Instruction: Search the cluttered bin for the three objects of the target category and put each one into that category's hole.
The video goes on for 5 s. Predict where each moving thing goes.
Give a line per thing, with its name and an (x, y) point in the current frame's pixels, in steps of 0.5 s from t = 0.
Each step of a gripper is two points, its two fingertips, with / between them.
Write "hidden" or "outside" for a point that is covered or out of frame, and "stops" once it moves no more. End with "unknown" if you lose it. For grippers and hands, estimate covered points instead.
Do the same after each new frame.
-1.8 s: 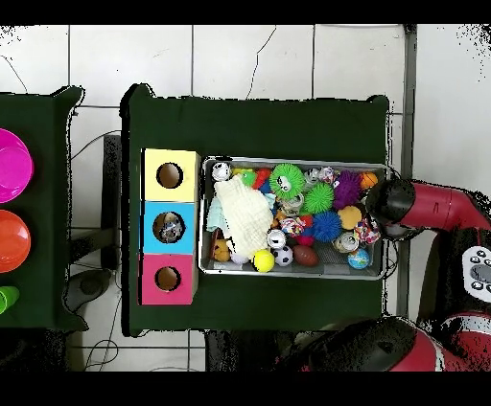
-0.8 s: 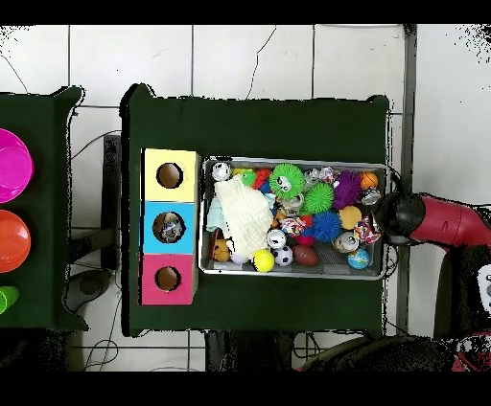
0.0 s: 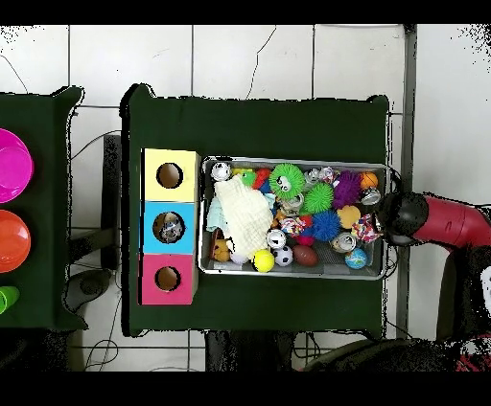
gripper: (384, 224)/(399, 222) (385, 217)/(401, 215) (387, 210)/(403, 208) (385, 210)/(401, 208) (378, 215)/(393, 213) (376, 221)/(391, 219) (376, 223)/(390, 222) (375, 224)/(390, 222) (375, 218)/(389, 217) (385, 215)/(387, 215) (385, 215)/(387, 215)

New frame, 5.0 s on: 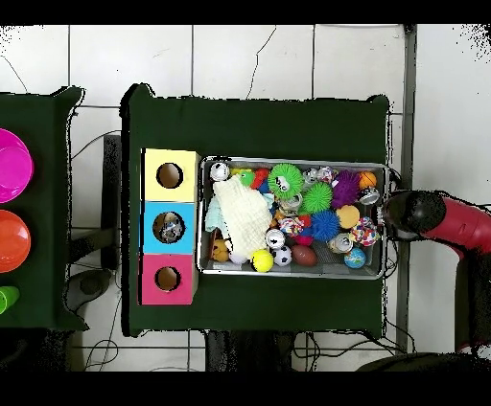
gripper: (385, 215)/(387, 215) (384, 215)/(386, 215) (384, 214)/(386, 214) (384, 214)/(385, 214) (383, 213)/(385, 213) (383, 213)/(385, 213) (373, 212)/(385, 211) (374, 211)/(387, 210) (384, 212)/(386, 211) stops

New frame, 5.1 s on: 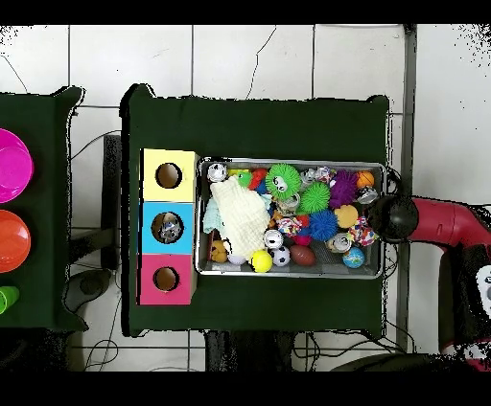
gripper: (384, 212)/(386, 212) (385, 212)/(386, 212) (385, 212)/(386, 211) (385, 212)/(387, 211) (385, 211)/(387, 211) (385, 211)/(387, 211) (359, 213)/(373, 207) (334, 206)/(347, 199) (335, 207)/(348, 200) (338, 215)/(351, 208) (348, 222)/(361, 215)

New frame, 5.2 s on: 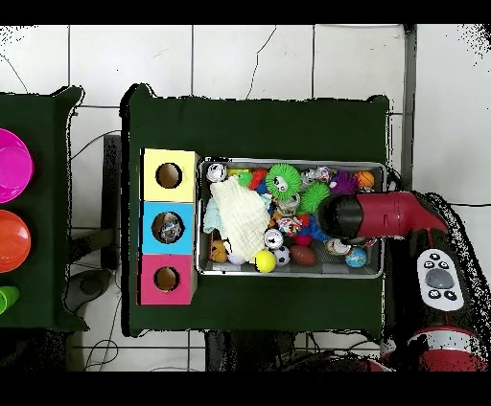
gripper: (350, 221)/(363, 215) (352, 214)/(365, 208) (349, 214)/(362, 208) (351, 215)/(364, 208) (362, 213)/(376, 207) (367, 217)/(381, 211) (367, 215)/(381, 210) (367, 213)/(382, 208) (367, 210)/(382, 206) (367, 211)/(381, 206) (366, 214)/(380, 209)

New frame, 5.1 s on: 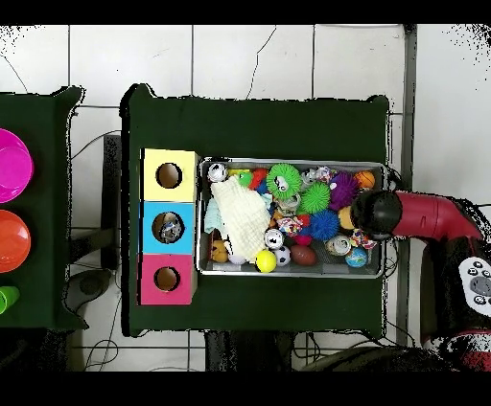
crushed gold and silver can: (338, 245) (336, 247) (336, 247) (336, 247) (336, 247) (336, 247) (336, 247) (336, 247) (335, 249) (329, 250) (328, 250)
gripper: (365, 215)/(380, 211) (360, 235)/(374, 231) (359, 234)/(373, 230) (358, 231)/(372, 226) (359, 224)/(372, 218) (358, 221)/(371, 215) (365, 219)/(378, 213) (365, 216)/(379, 209) (365, 221)/(379, 214) (365, 229)/(378, 224) (365, 229)/(379, 224)

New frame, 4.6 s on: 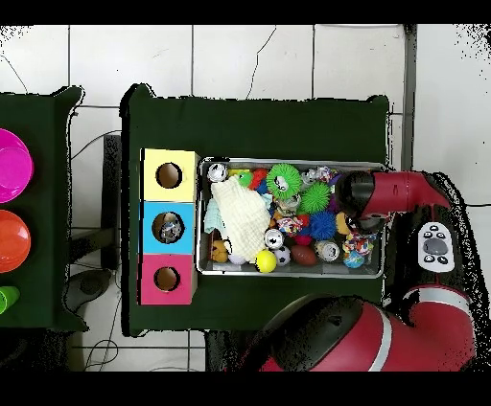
crushed silver can: hidden hidden hidden (362, 204) (362, 204) (362, 204) (362, 204) (362, 200) (361, 199) (354, 195) (351, 191)
purple spiky ball: (342, 190) (342, 190) (342, 190) (342, 192) (342, 192) (342, 192) (342, 192) (341, 191) (341, 191) (336, 189) (332, 188)
gripper: (365, 229)/(378, 224) (365, 229)/(379, 224) (364, 228)/(378, 224) (362, 225)/(376, 222) (362, 224)/(376, 222) (361, 223)/(375, 221) (361, 223)/(375, 220) (361, 208)/(375, 206) (361, 206)/(375, 204) (338, 207)/(351, 203) (337, 209)/(350, 203)

